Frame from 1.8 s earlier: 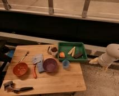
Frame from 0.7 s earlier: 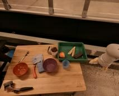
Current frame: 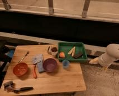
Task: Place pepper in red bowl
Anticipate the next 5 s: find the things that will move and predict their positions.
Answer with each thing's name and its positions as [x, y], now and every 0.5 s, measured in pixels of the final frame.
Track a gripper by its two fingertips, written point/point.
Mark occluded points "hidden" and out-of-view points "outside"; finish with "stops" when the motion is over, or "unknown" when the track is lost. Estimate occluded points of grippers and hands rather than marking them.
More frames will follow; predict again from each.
robot's right gripper: [92, 63]/[105, 72] [91, 64]/[104, 72] [77, 65]/[91, 70] [63, 67]/[77, 70] [63, 67]/[77, 70] [51, 66]/[65, 67] [36, 66]/[51, 65] [32, 66]/[47, 64] [27, 67]/[42, 64] [26, 70]/[41, 67] [26, 73]/[40, 70]

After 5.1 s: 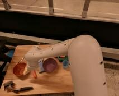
red chili pepper: [34, 72] [34, 72] [34, 72] [34, 72] [34, 72] [34, 72] [34, 71] [34, 67] [32, 61] [22, 63] [20, 67]
robot's right gripper: [26, 73]/[40, 70] [25, 75]/[39, 72] [27, 74]/[41, 72] [30, 75]/[43, 72] [29, 77]/[42, 74] [32, 77]/[38, 75] [35, 76]/[35, 76] [35, 72]/[36, 72] [35, 64]/[36, 63] [25, 64]/[25, 64] [18, 70]/[25, 69]

